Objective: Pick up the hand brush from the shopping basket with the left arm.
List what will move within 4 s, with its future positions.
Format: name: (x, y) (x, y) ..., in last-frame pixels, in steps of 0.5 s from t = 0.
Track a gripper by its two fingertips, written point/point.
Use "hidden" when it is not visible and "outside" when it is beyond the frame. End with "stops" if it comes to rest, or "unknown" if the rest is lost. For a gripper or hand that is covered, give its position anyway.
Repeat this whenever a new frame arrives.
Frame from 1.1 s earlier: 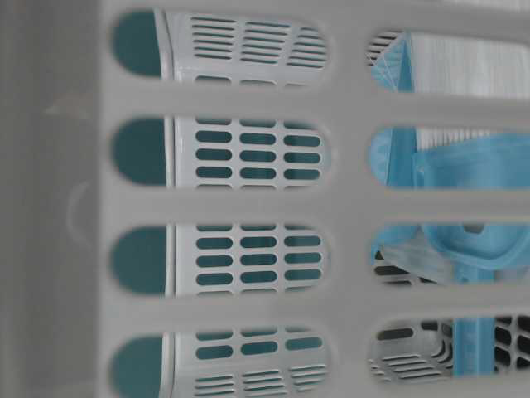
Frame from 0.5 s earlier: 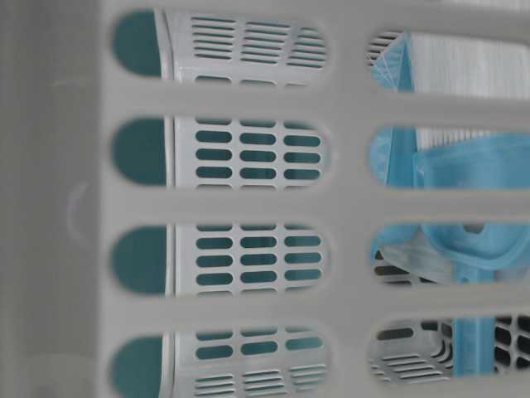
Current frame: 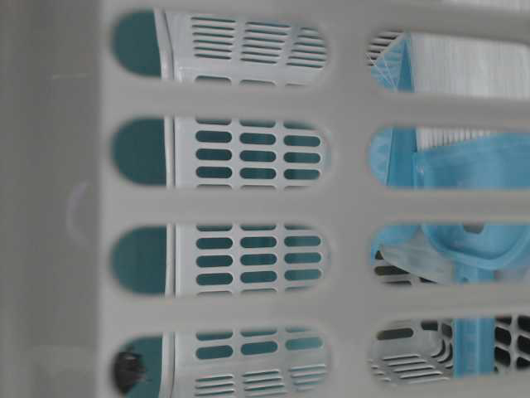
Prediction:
blue hand brush: (475, 176) (475, 176) (475, 176) (475, 176) (395, 174) (291, 170) hidden hidden hidden
black robot gripper: (144, 373)/(132, 352) (289, 371)/(281, 330) (471, 361)/(436, 320) (526, 356)/(508, 323) (445, 349)/(428, 328) (344, 350)/(327, 330) outside outside outside

